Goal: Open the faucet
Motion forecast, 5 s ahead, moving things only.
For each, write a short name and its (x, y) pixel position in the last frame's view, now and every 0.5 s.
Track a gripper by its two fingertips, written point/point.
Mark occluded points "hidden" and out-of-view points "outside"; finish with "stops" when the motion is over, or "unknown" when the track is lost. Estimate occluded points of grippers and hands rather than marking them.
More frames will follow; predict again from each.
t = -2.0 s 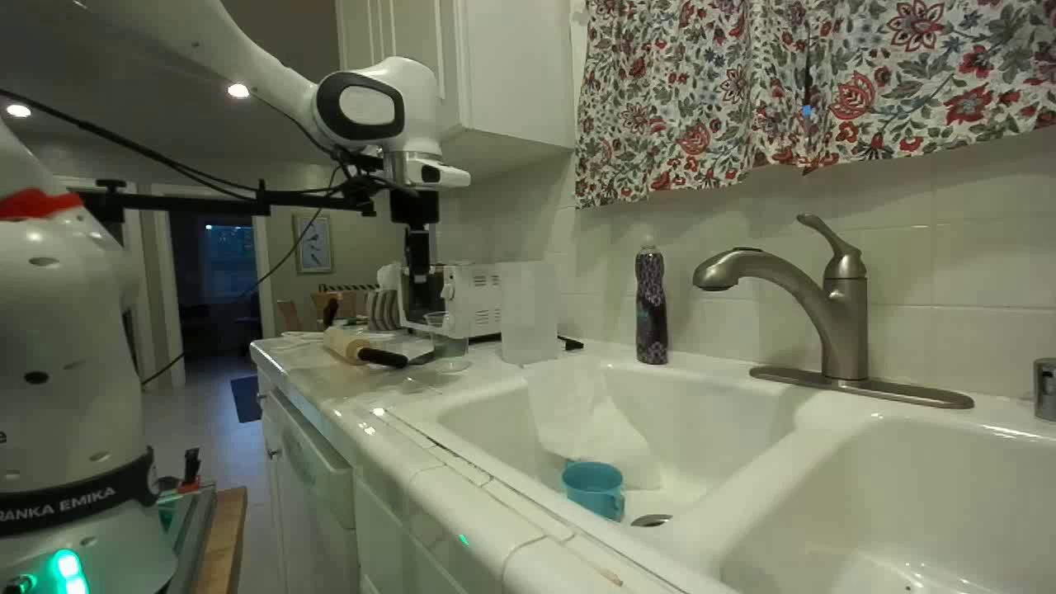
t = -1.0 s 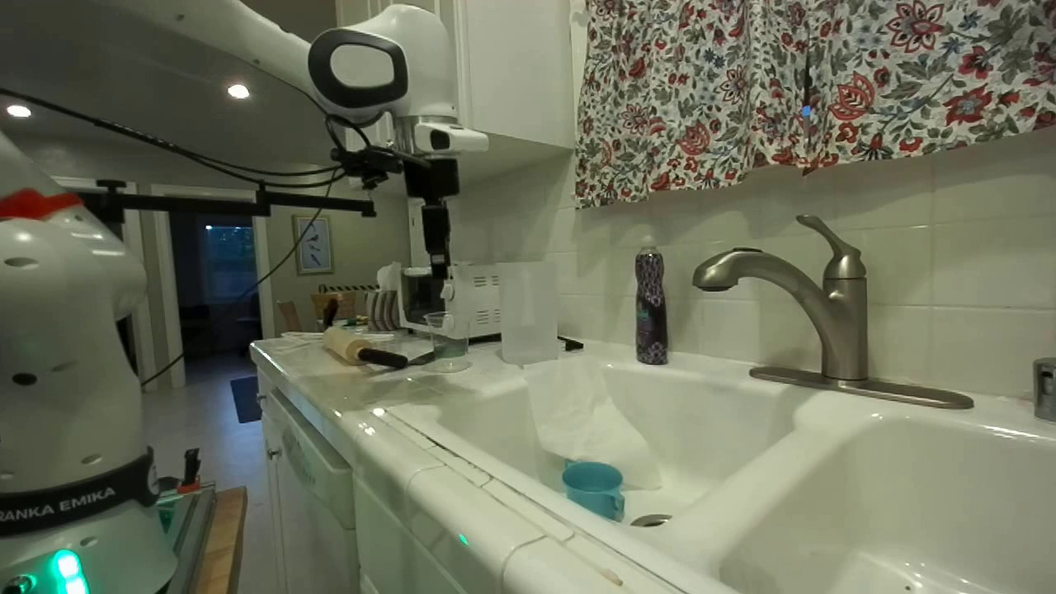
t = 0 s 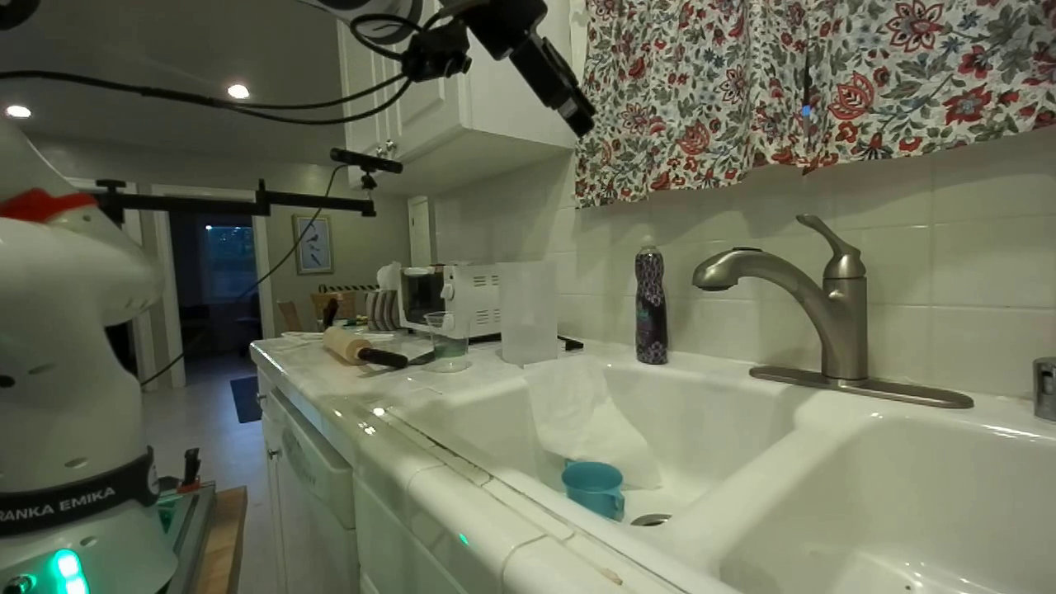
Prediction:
gripper: (589, 129)/(591, 118) (629, 115)/(630, 104) (656, 118)/(658, 100) (734, 117)/(737, 80) (762, 108)/(764, 62) (789, 154)/(796, 103) (790, 157)/(797, 107) (779, 167)/(786, 118) (781, 196)/(792, 146) (793, 206)/(805, 154) (794, 219)/(806, 168)

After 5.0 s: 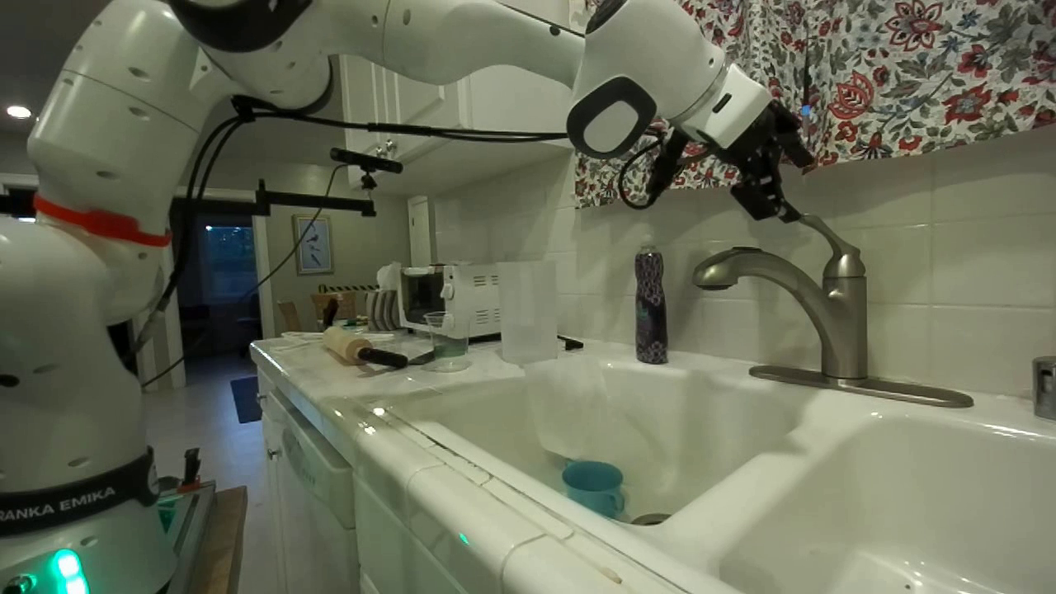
gripper: (794, 219)/(806, 168) (795, 226)/(807, 181) (807, 226)/(815, 199) (799, 227)/(807, 200) (800, 225)/(807, 205) (803, 216)/(808, 197) (813, 186)/(816, 167) (814, 179)/(818, 159) (791, 162)/(791, 120) (708, 149)/(713, 109) (658, 146)/(664, 116)

